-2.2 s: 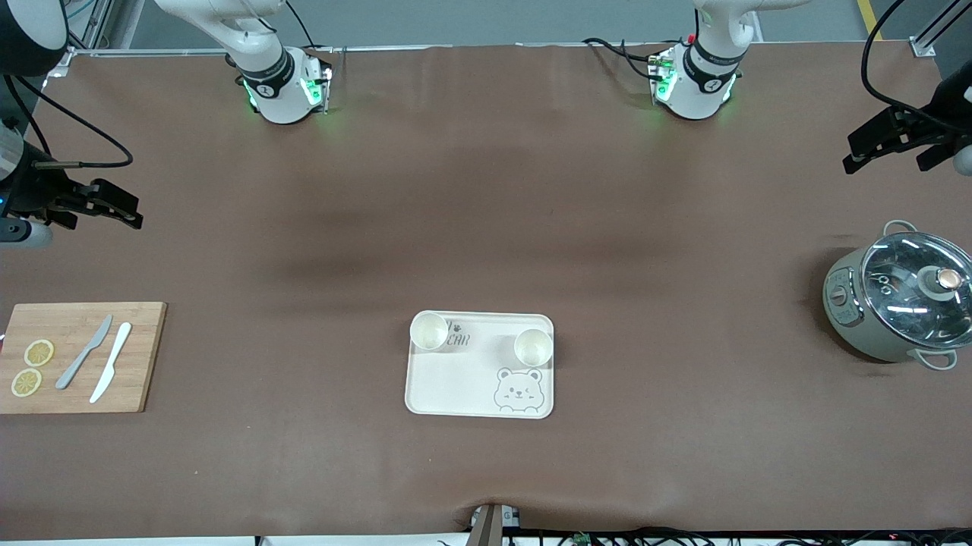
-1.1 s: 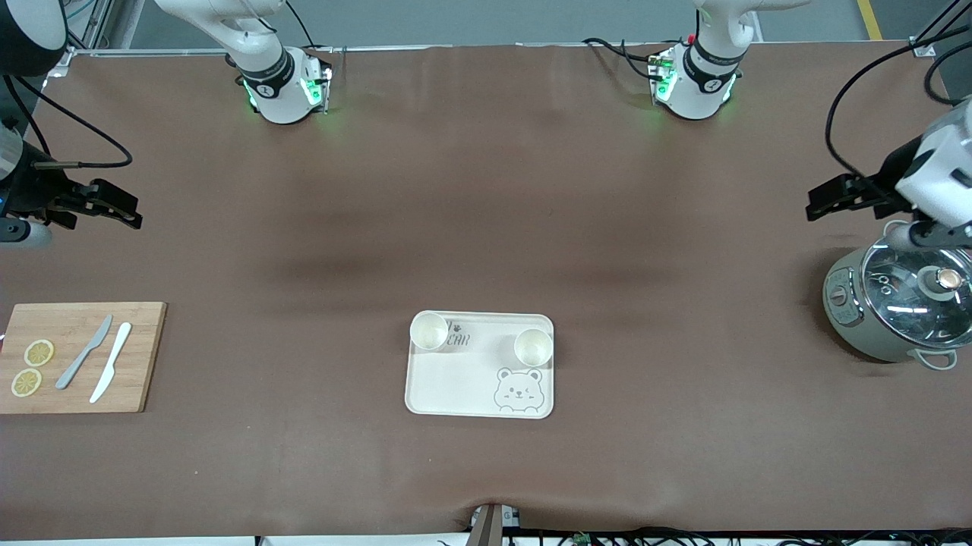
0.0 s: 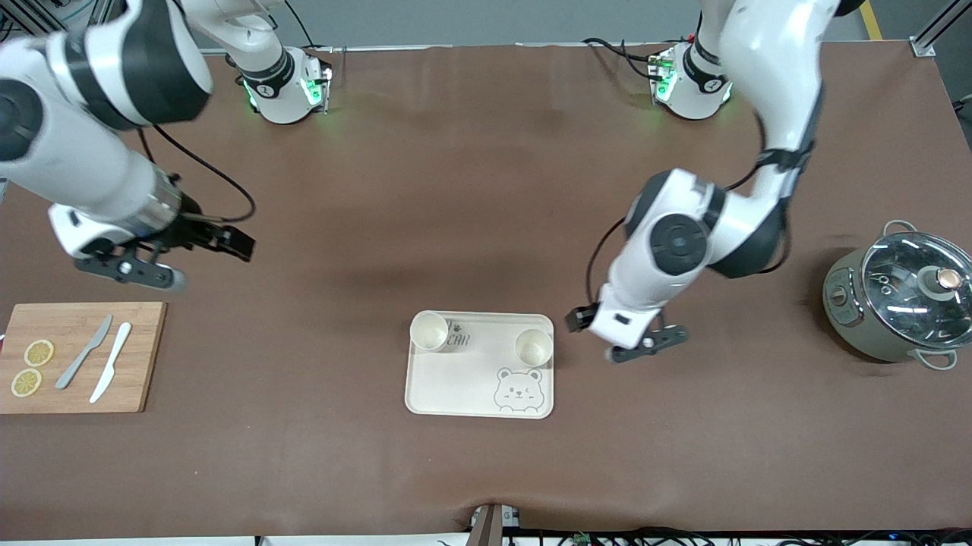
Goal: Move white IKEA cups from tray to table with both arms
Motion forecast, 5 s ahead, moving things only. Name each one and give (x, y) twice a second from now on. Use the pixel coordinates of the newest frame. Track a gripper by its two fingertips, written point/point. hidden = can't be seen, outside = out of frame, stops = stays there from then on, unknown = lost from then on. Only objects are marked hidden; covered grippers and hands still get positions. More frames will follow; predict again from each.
white cup: (430, 331) (430, 331) (430, 331) (430, 331) (430, 331) (430, 331) (430, 331) (430, 331) (424, 330) (360, 318) (278, 302)
white cup: (533, 347) (533, 347) (533, 347) (525, 349) (572, 360) (635, 370) (690, 365) (708, 354) (731, 350) (739, 349) (741, 349)
robot's left gripper: (578, 327)/(622, 313) (537, 343)/(572, 330) (534, 350)/(552, 343) (533, 345)/(535, 345) (571, 359)/(572, 358) (651, 366)/(653, 365) (713, 361)/(714, 360) (718, 349)/(719, 348) (745, 345)/(746, 344) (748, 348)/(761, 341) (760, 351)/(795, 333)
robot's right gripper: (196, 245)/(248, 256) (258, 264)/(307, 278) (325, 277)/(368, 295) (379, 294)/(417, 313) (396, 313)/(418, 325) (410, 321)/(421, 327) (410, 322)/(424, 328) (411, 322)/(422, 328) (414, 324)/(415, 325) (325, 302)/(326, 302) (254, 298)/(255, 298)

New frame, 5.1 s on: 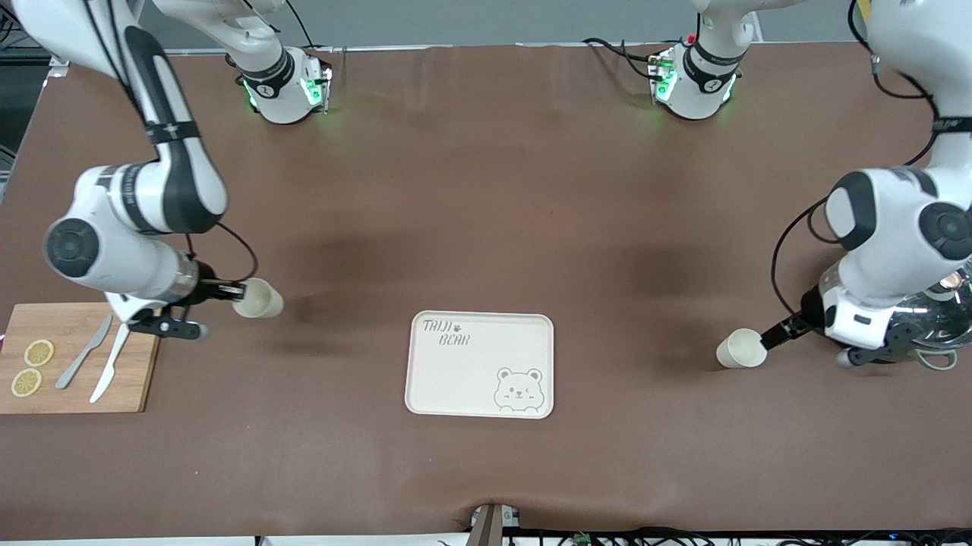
white cup: (258, 299) (231, 282) (231, 274) (223, 270) stops
robot's left gripper: (767, 345)/(804, 326) (802, 307)/(846, 288) (860, 253)/(914, 235) (842, 183)/(906, 170) (818, 172)/(884, 164) (820, 183)/(887, 176) (831, 188)/(899, 181) (826, 178)/(895, 173) (835, 160)/(903, 153) stops
robot's right gripper: (235, 296)/(236, 296) (207, 281)/(208, 281) (209, 273)/(210, 273) (201, 269)/(202, 269) (197, 269)/(210, 269) (185, 270)/(216, 269) (137, 275)/(181, 270) (94, 287)/(149, 276) (27, 283)/(96, 270) (7, 197)/(79, 186) outside/(65, 146)

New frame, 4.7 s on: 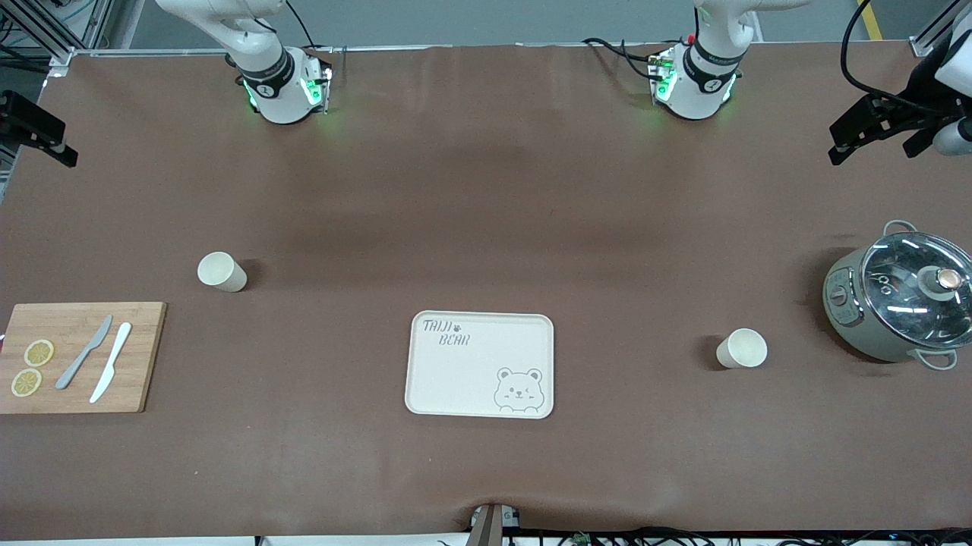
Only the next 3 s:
robot's right gripper: (4, 170)/(75, 162) outside/(65, 145) (3, 151)/(71, 147) stops

